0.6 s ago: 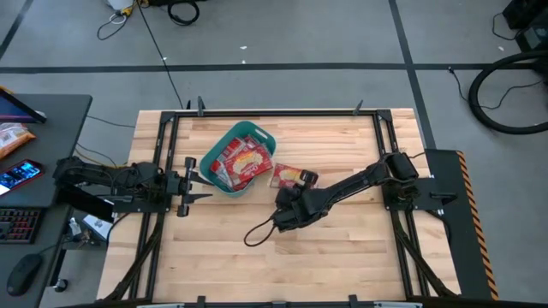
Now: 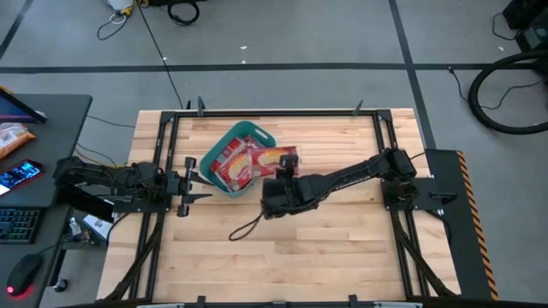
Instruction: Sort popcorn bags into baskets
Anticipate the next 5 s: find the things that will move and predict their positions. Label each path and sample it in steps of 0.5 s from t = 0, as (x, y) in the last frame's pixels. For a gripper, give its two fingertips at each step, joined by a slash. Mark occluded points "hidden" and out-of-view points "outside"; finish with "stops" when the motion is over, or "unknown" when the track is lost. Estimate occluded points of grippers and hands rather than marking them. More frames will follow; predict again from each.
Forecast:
red popcorn bag: (274, 161) (259, 154) (245, 148) (243, 147) (244, 146) (244, 145) (241, 145) stops
robot's right gripper: (278, 171)/(279, 169) (254, 156)/(254, 155) (251, 153)/(250, 149) (245, 154)/(244, 145) (255, 172)/(254, 163) (260, 175)/(258, 167) (257, 155)/(257, 147) (268, 165)/(269, 157) (290, 161)/(294, 154) (307, 159)/(311, 153) (313, 156)/(316, 150)

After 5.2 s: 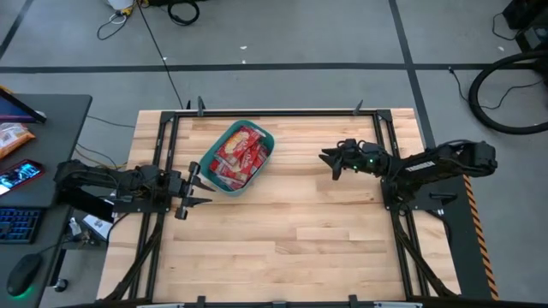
robot's left gripper: (215, 191)/(212, 200) (215, 191)/(212, 200) (216, 181)/(216, 189) stops
robot's right gripper: (318, 155)/(321, 150) (322, 155)/(325, 151) (329, 139)/(334, 135) stops

